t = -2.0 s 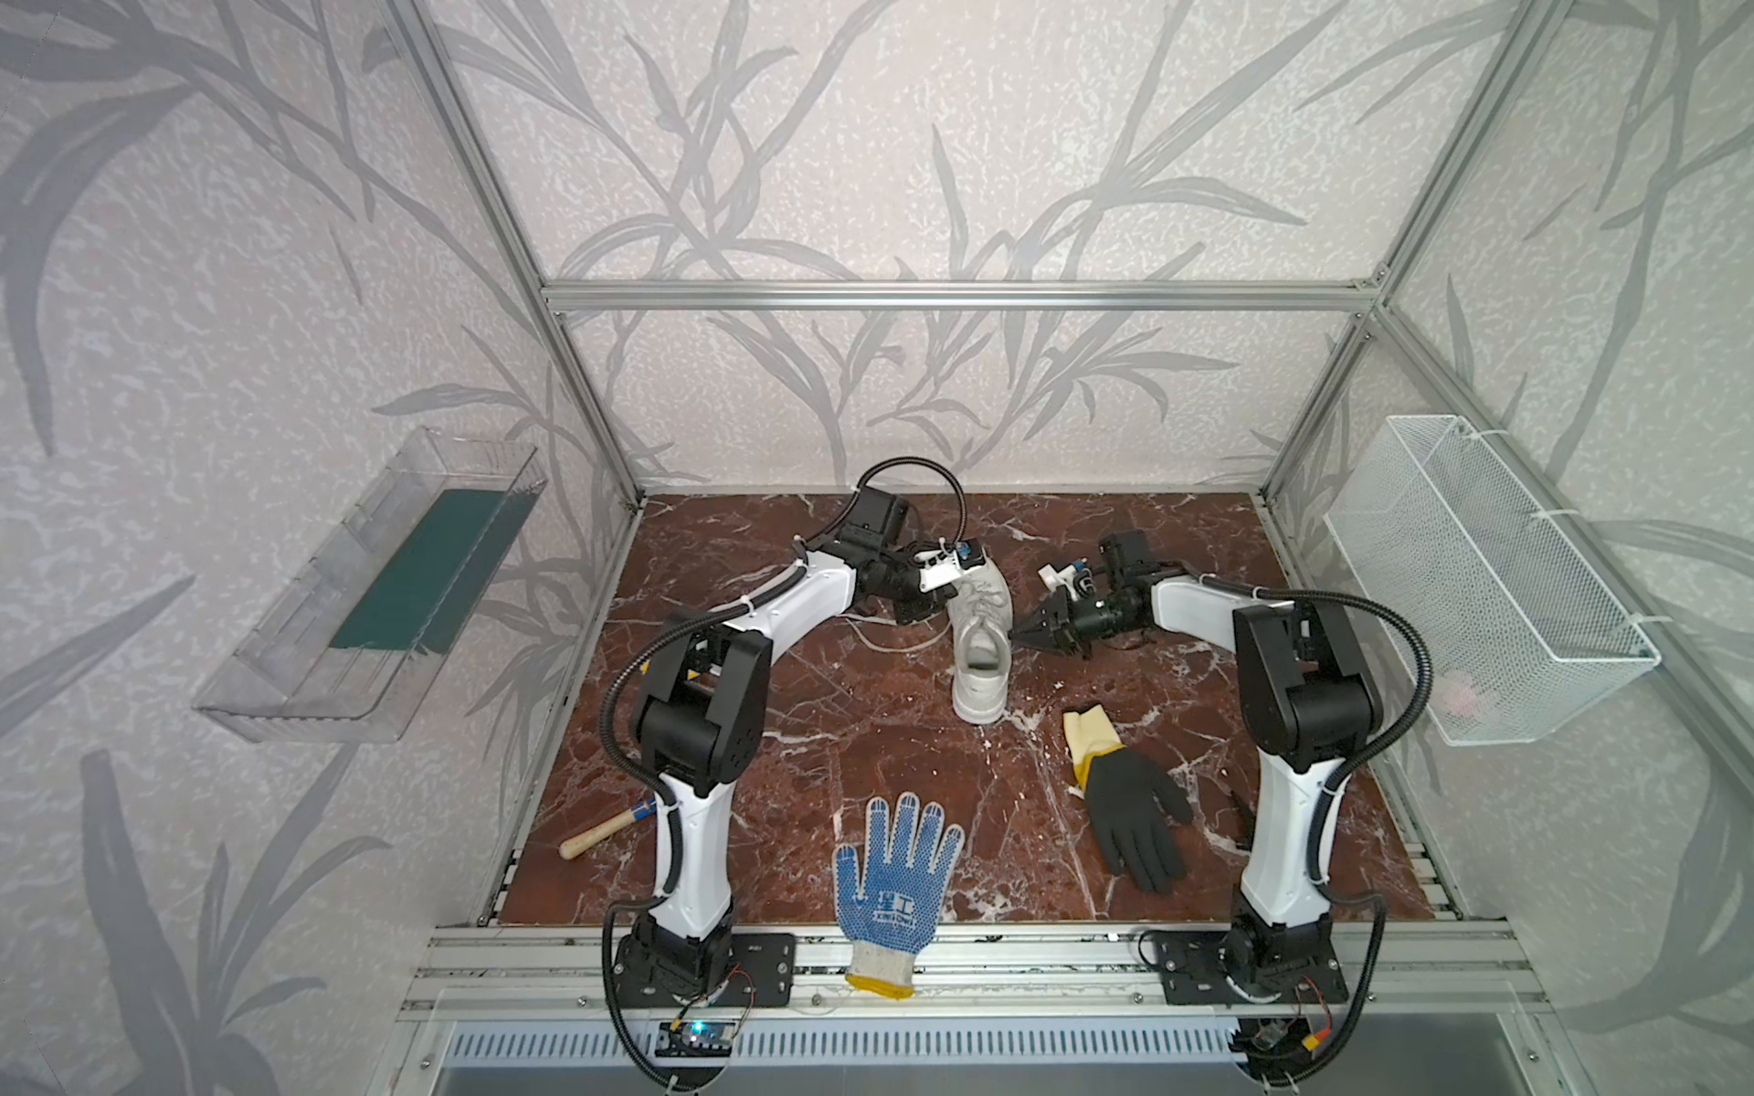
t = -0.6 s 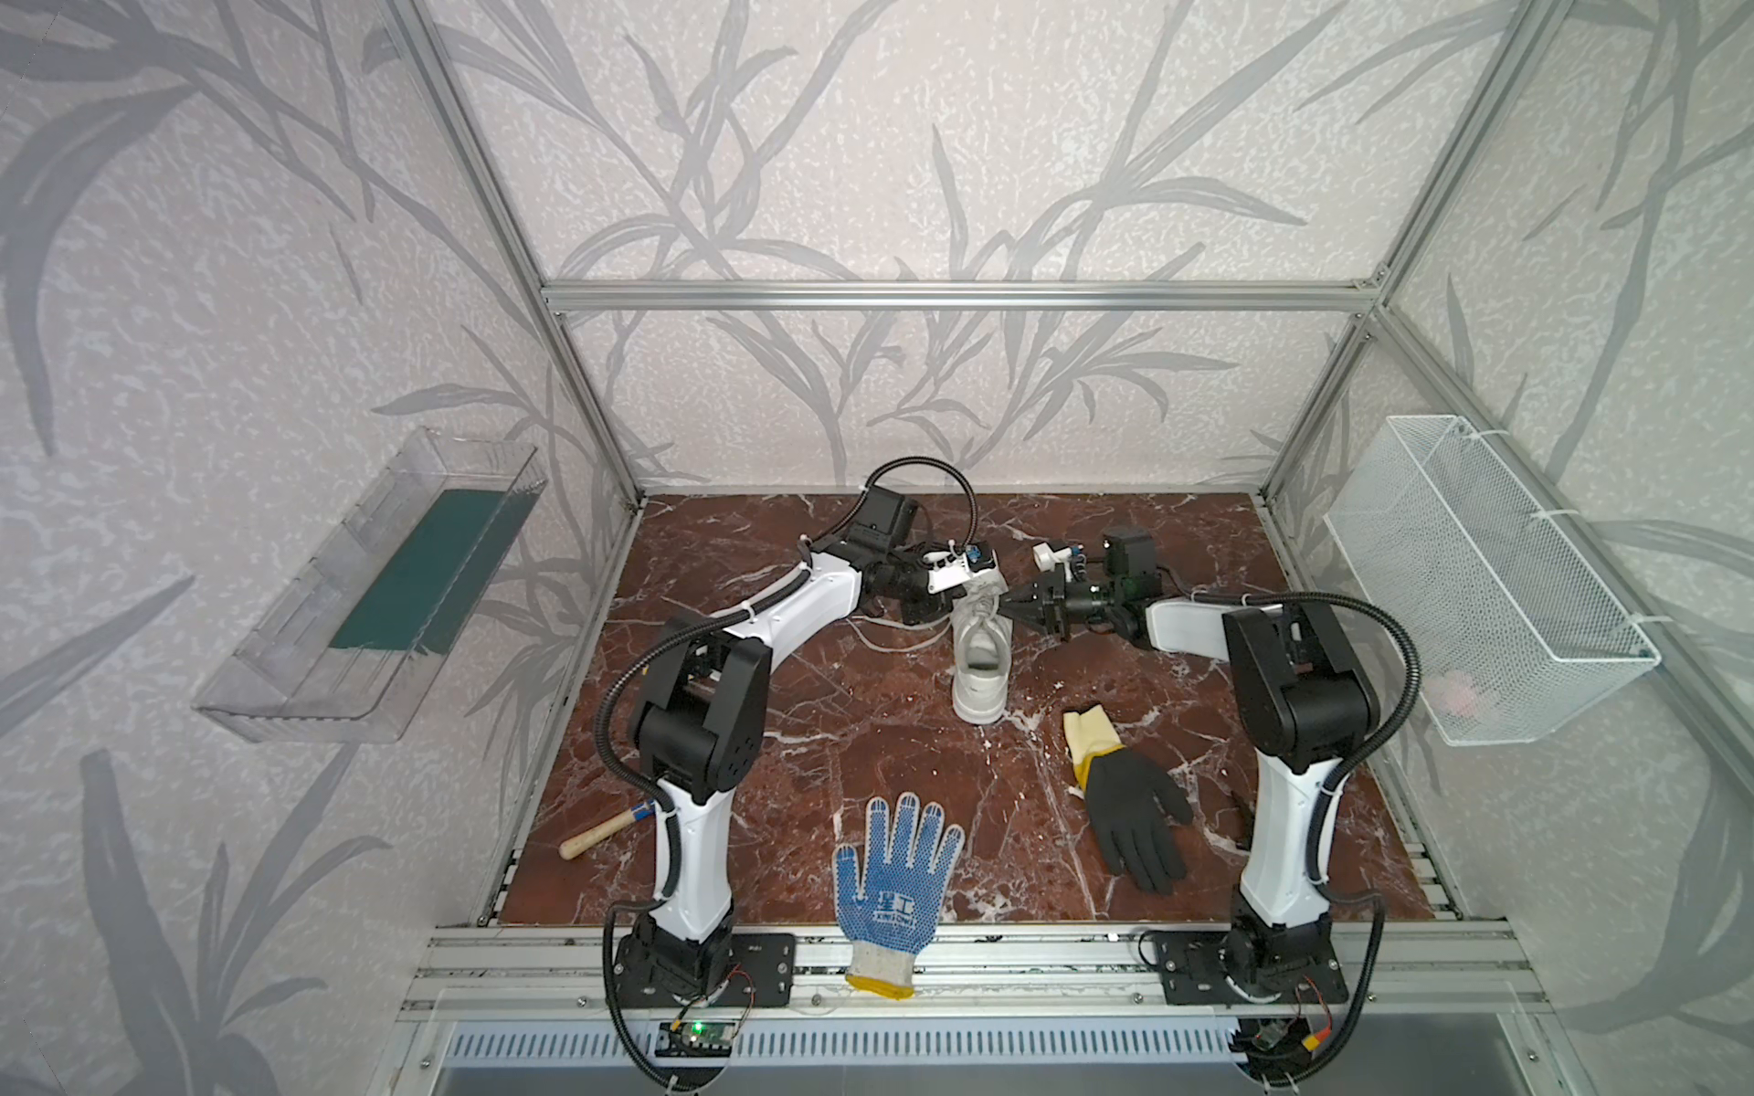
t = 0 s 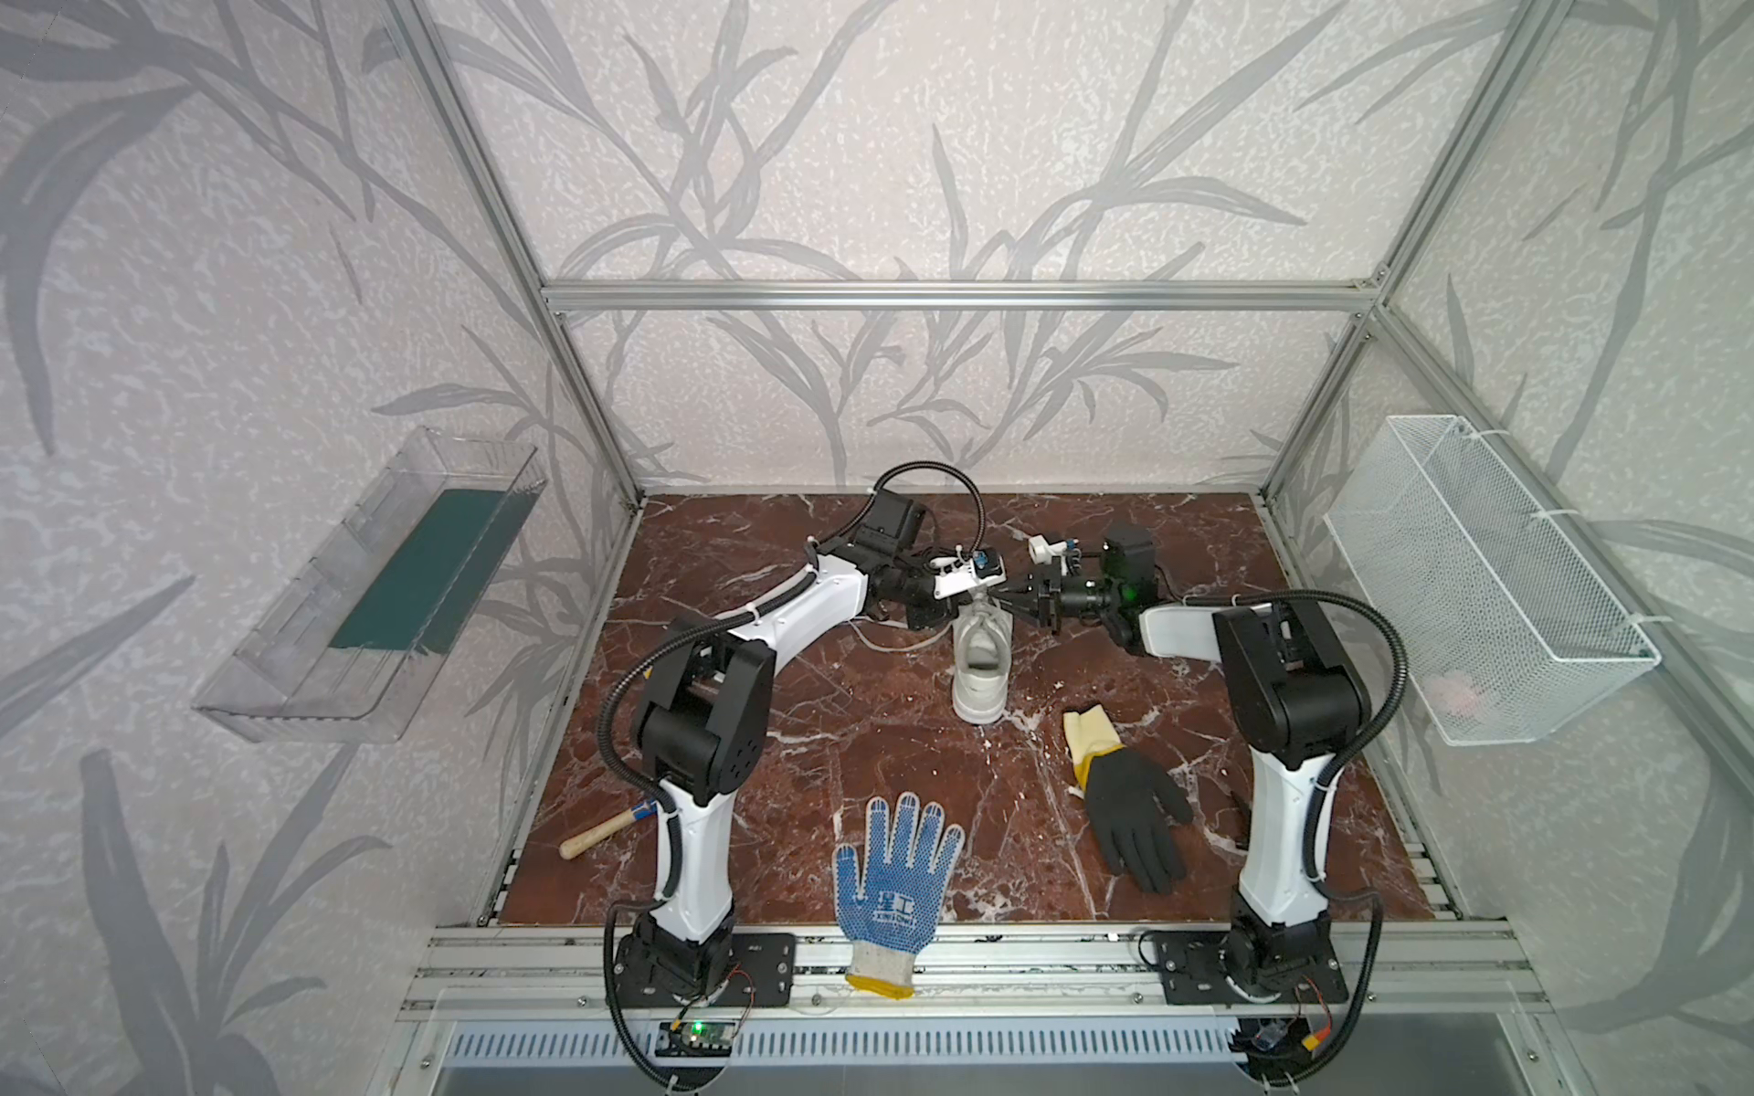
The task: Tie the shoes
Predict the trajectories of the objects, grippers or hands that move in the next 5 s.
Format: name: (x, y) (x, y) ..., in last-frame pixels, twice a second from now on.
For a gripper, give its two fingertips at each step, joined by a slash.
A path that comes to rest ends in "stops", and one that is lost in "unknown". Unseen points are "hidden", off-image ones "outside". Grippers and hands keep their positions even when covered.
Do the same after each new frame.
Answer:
right gripper: (995, 592)/(997, 603) (1008, 604)/(1011, 617) (1018, 614)/(1020, 630) (1009, 619)/(1012, 633) (1001, 612)/(1004, 623) (996, 600)/(999, 611) stops

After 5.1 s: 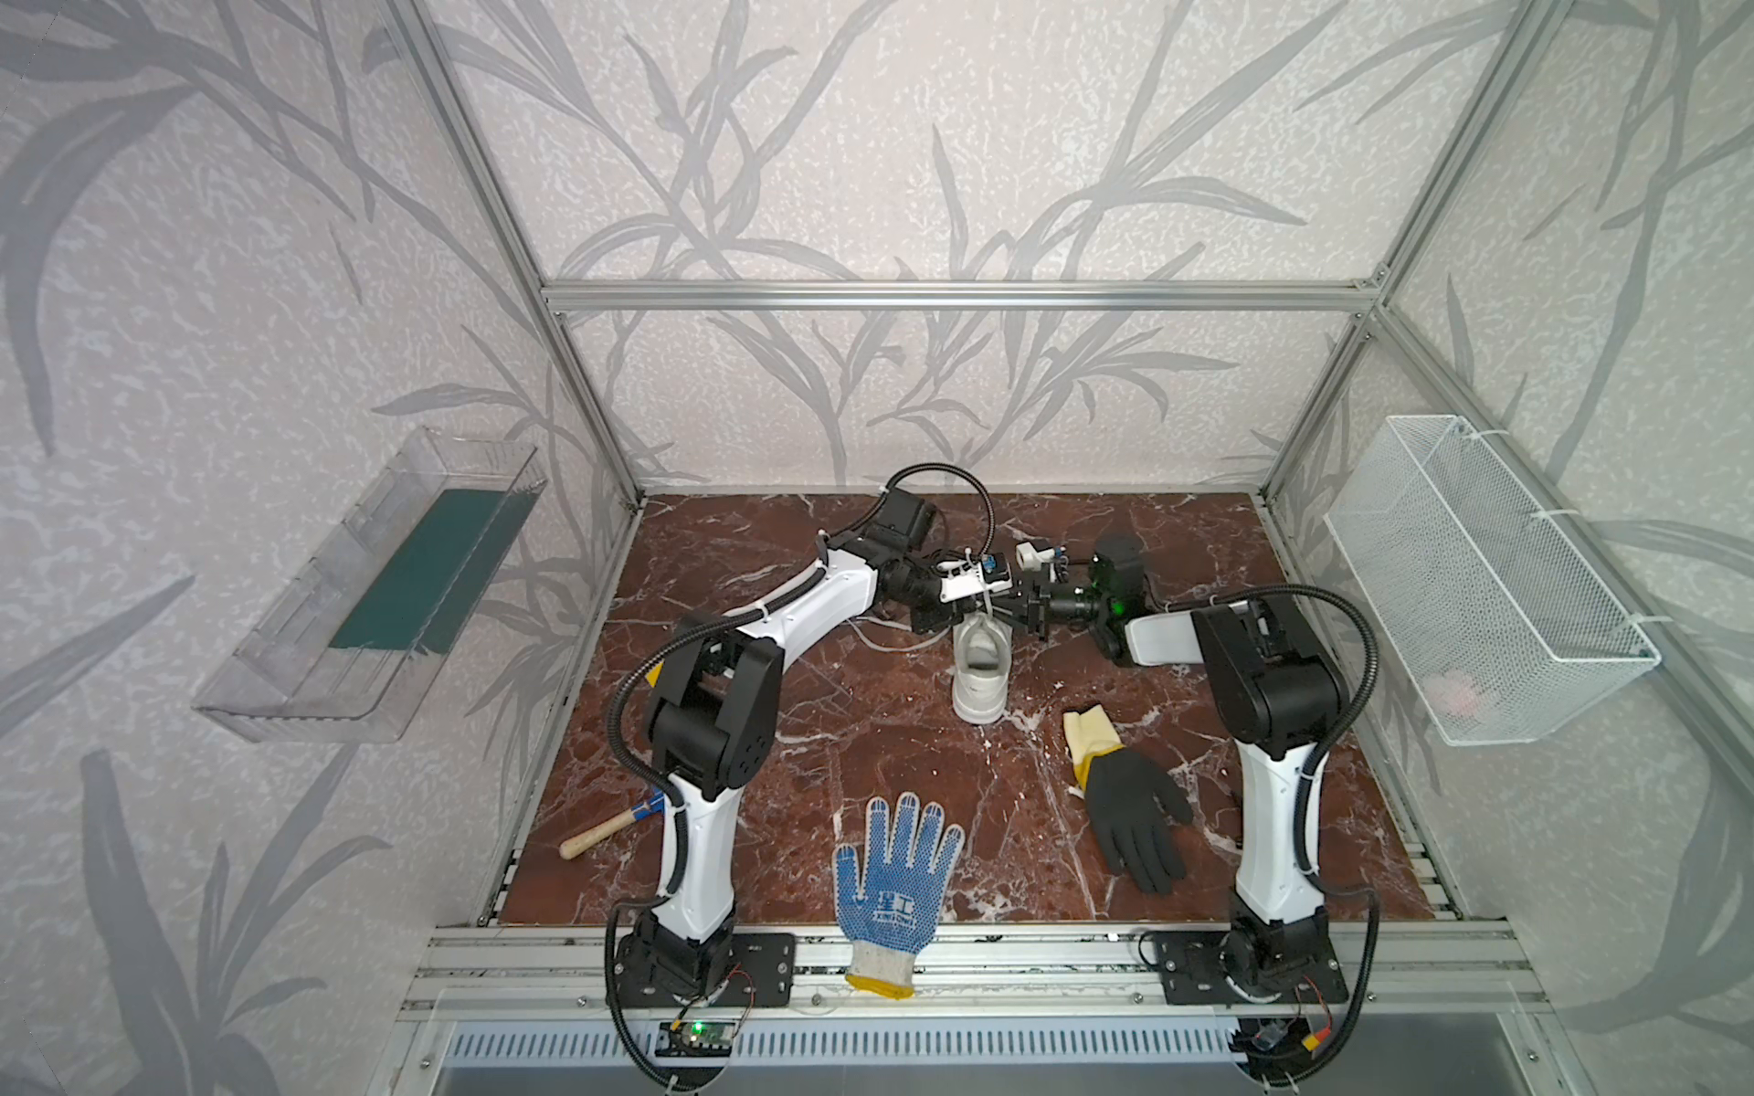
left gripper: (965, 622)/(965, 616) (963, 616)/(963, 610) (955, 584)/(955, 579) (967, 569)/(967, 564) (972, 567)/(970, 562) (978, 574)/(981, 564) (978, 575)/(982, 564) (973, 570)/(975, 562) (966, 569)/(966, 564) (956, 574)/(956, 568) (946, 578)/(946, 573)
right gripper: (989, 600)/(992, 608) (992, 603)/(995, 611) (992, 605)/(995, 611) (985, 608)/(988, 613) (979, 606)/(982, 612) (978, 606)/(981, 611) (982, 607)/(985, 613) (988, 610)/(991, 615) (1002, 614)/(1005, 619) (1028, 620)/(1029, 625) (1054, 626)/(1054, 632)

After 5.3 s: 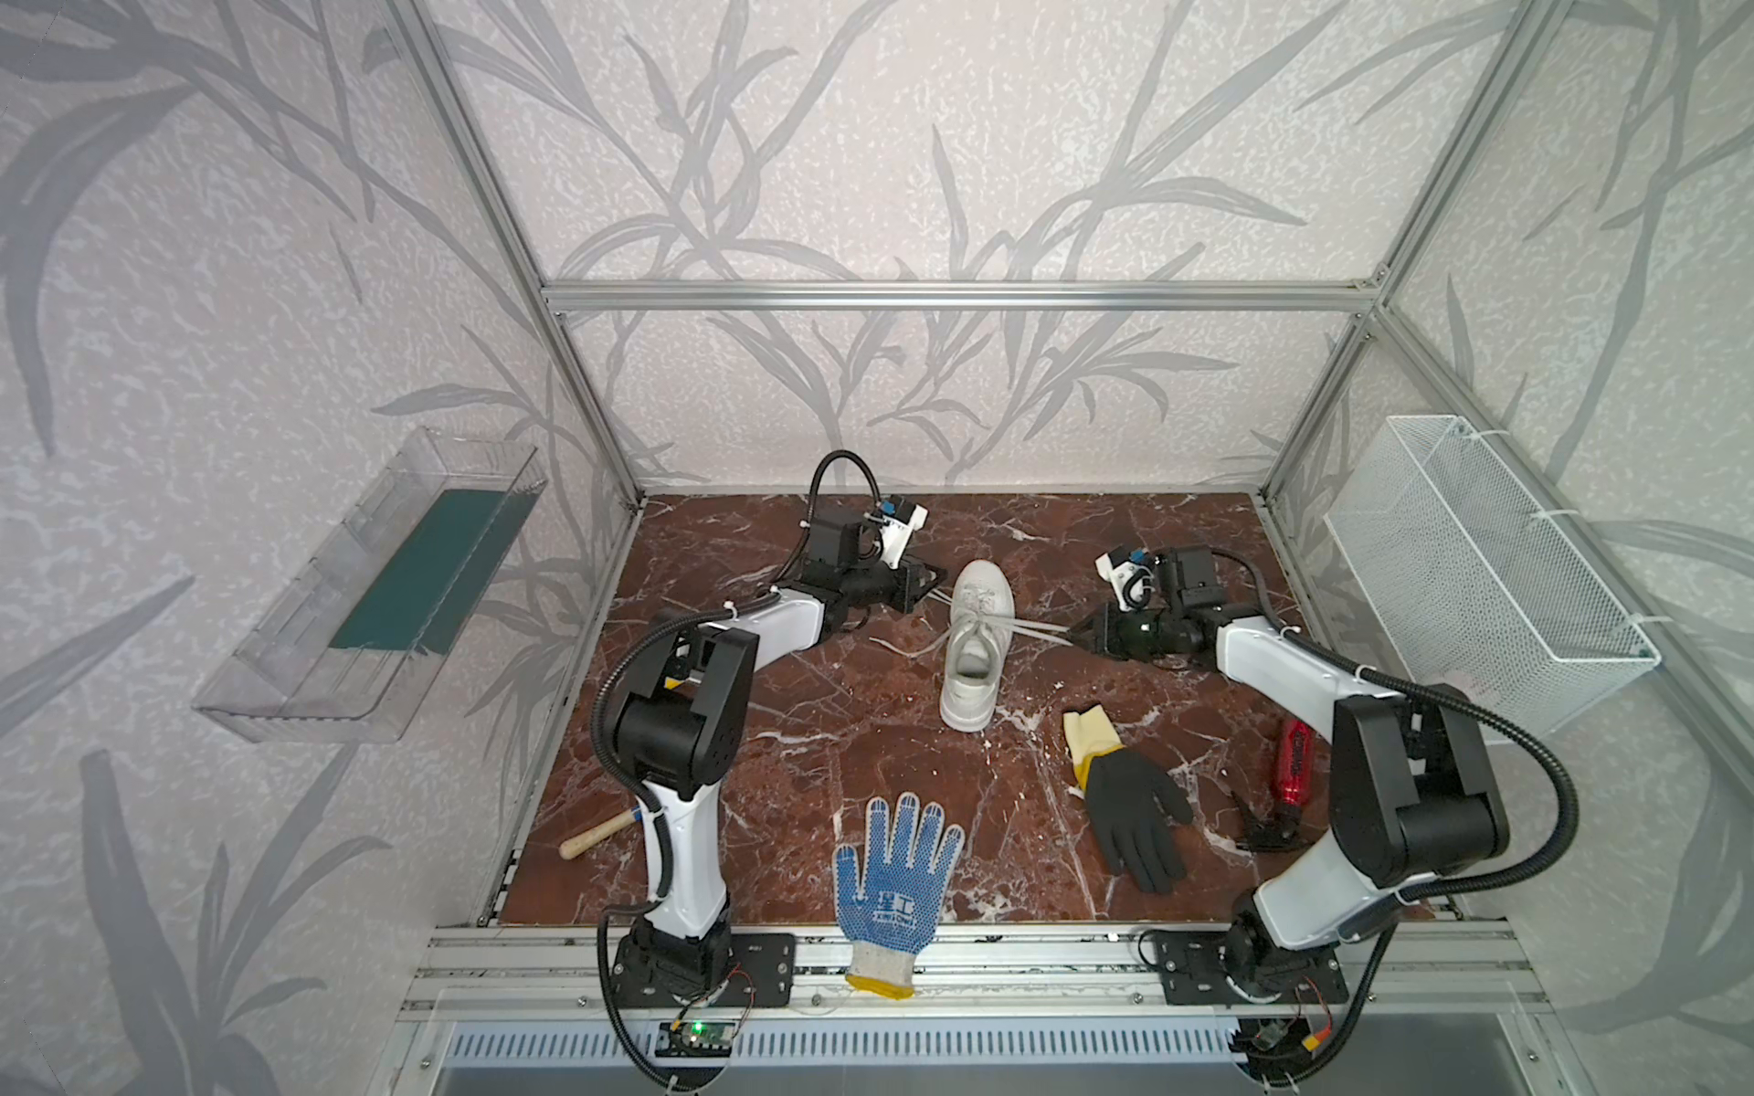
left gripper: (940, 581)/(940, 575) (937, 589)/(937, 584) (935, 595)/(935, 589) (933, 596)/(935, 587) (926, 610)/(932, 592) (935, 648)/(942, 630) (939, 682)/(949, 665) (903, 680)/(915, 664) (886, 672)/(896, 660) (884, 671)/(892, 663) (890, 658)/(895, 649)
right gripper: (1069, 630)/(1069, 636) (1074, 635)/(1074, 641) (1077, 639)/(1077, 645) (1074, 638)/(1075, 646) (1071, 628)/(1074, 640) (1072, 612)/(1075, 625) (1060, 590)/(1064, 604) (1038, 598)/(1045, 611) (1018, 636)/(1026, 647) (1009, 639)/(1016, 650) (1031, 629)/(1037, 640)

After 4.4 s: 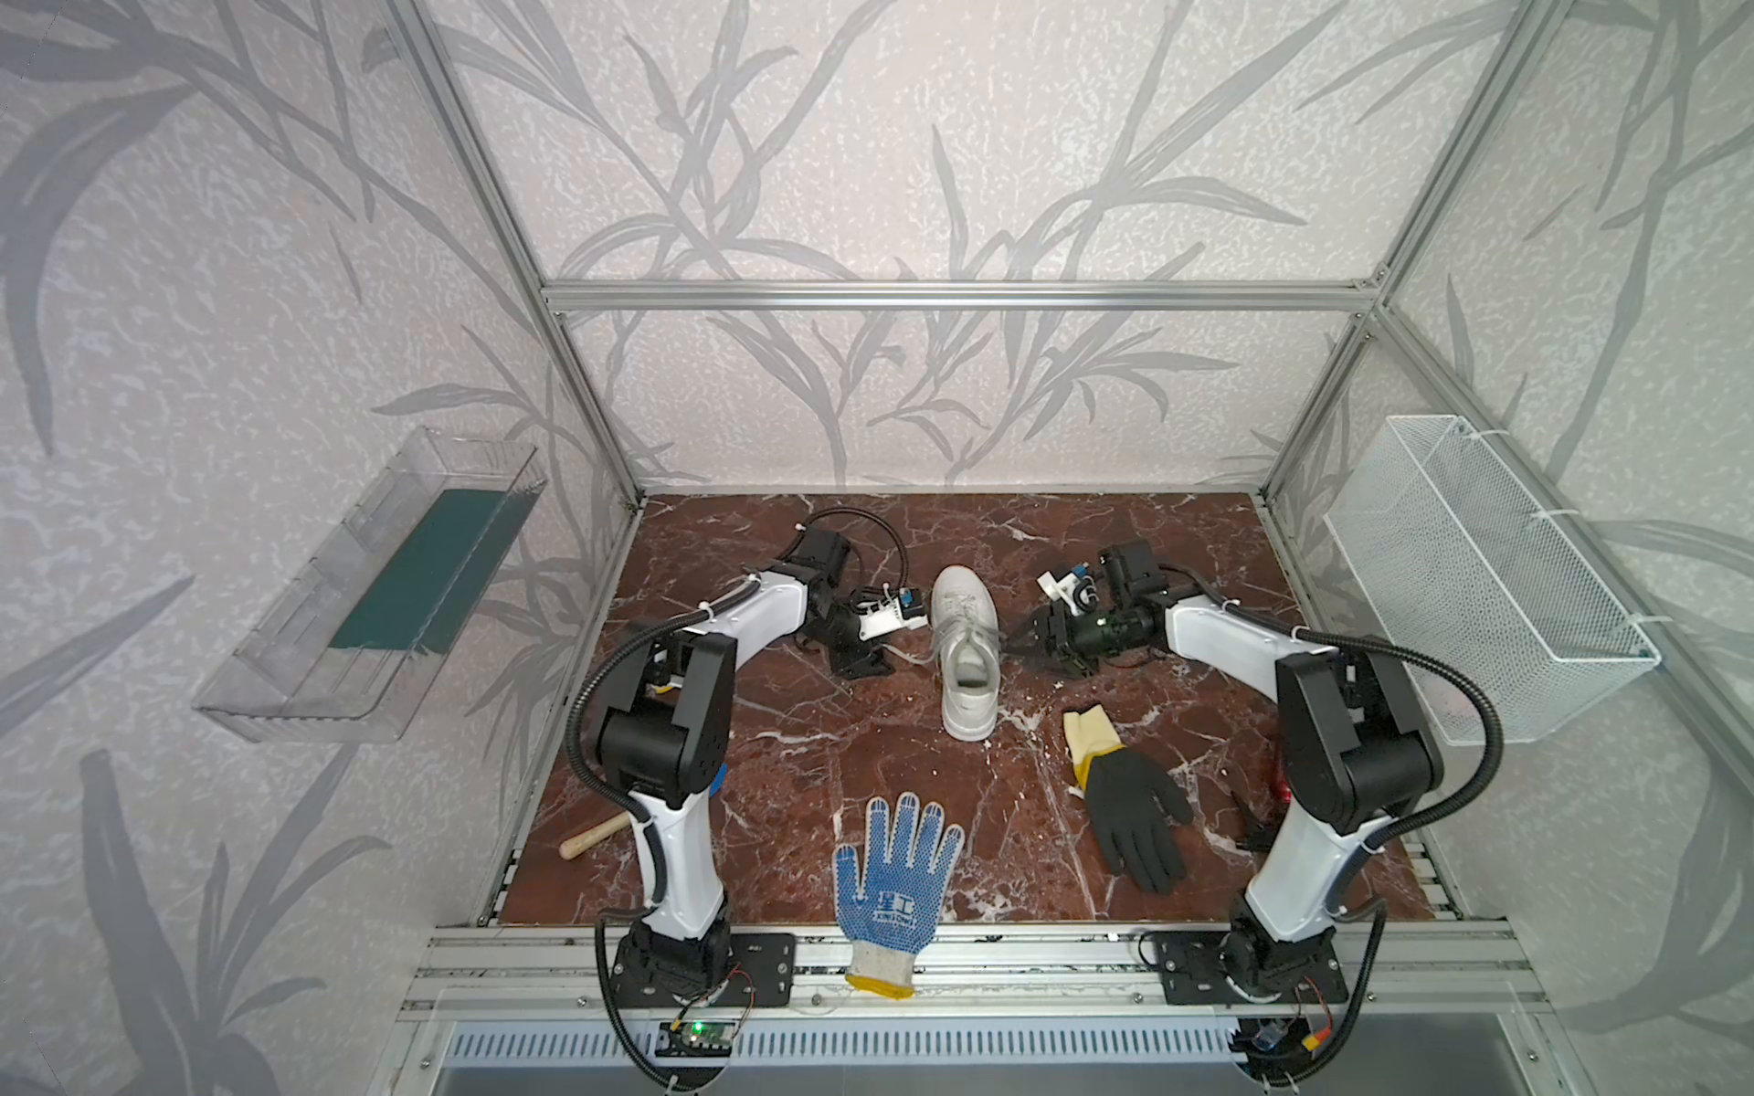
left gripper: (882, 674)/(891, 666) (891, 658)/(896, 649) (888, 657)/(893, 648) (886, 654)/(892, 646) (881, 664)/(887, 656) (888, 671)/(896, 663) (890, 672)/(898, 664) (886, 673)/(894, 665) (889, 664)/(897, 656) (896, 641)/(902, 633) (899, 607)/(902, 601)
right gripper: (1003, 641)/(1011, 652) (1030, 630)/(1036, 641) (1033, 625)/(1039, 636) (1033, 619)/(1038, 630) (1018, 595)/(1024, 606) (956, 600)/(965, 608) (940, 610)/(948, 616) stops

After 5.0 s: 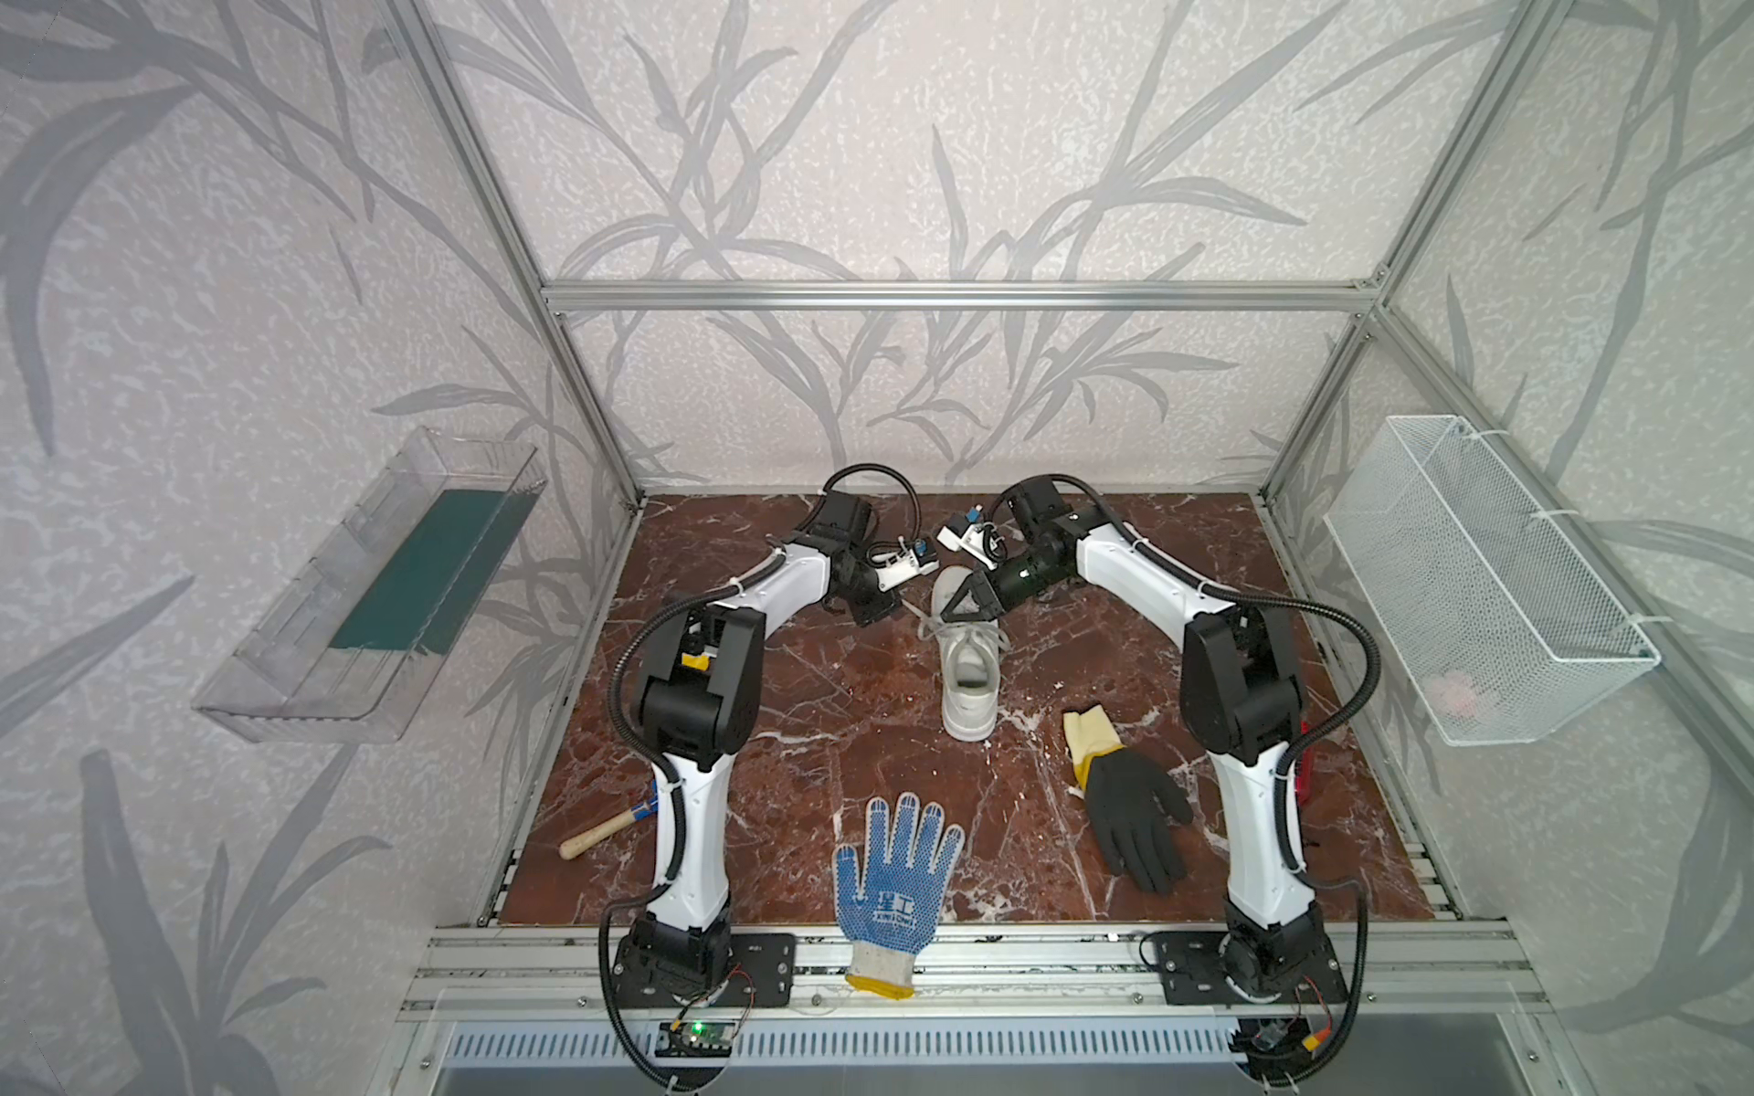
left gripper: (899, 608)/(902, 603) (904, 589)/(907, 584) (915, 571)/(915, 566) (915, 567)/(915, 562) (911, 579)/(913, 571) (905, 593)/(909, 582) (911, 621)/(919, 607) (933, 653)/(941, 642) (945, 647)/(950, 639) (940, 640)/(945, 632) (936, 639)/(939, 631)
right gripper: (943, 614)/(951, 619) (943, 616)/(951, 622) (958, 601)/(966, 609) (954, 572)/(960, 583) (954, 572)/(958, 581) (957, 574)/(960, 581) (968, 571)/(971, 576) (998, 567)/(1001, 573) (1016, 567)/(1018, 573) (1035, 576)/(1038, 581) (1060, 586)/(1062, 592)

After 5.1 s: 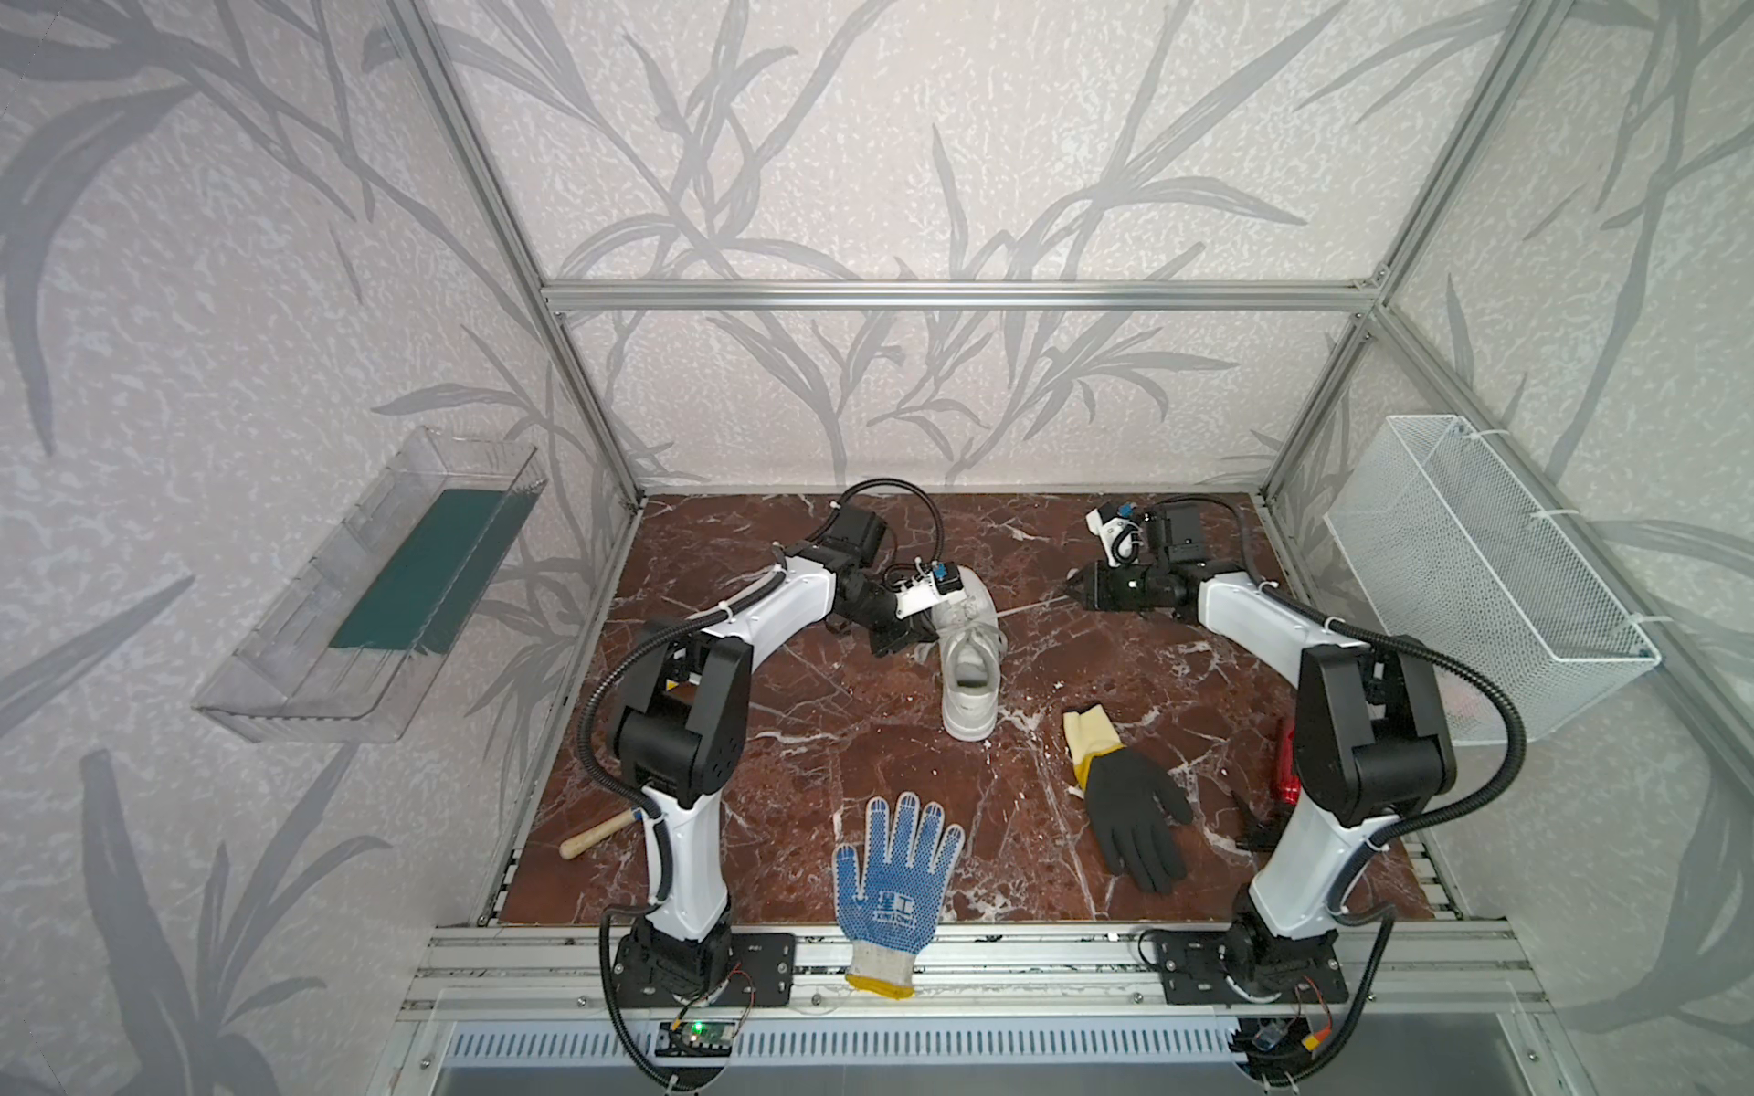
right gripper: (1066, 589)/(1069, 595) (1052, 616)/(1055, 622) (1062, 605)/(1065, 614) (1056, 602)/(1060, 613) (1016, 618)/(1022, 629) (1004, 626)/(1009, 637) stops

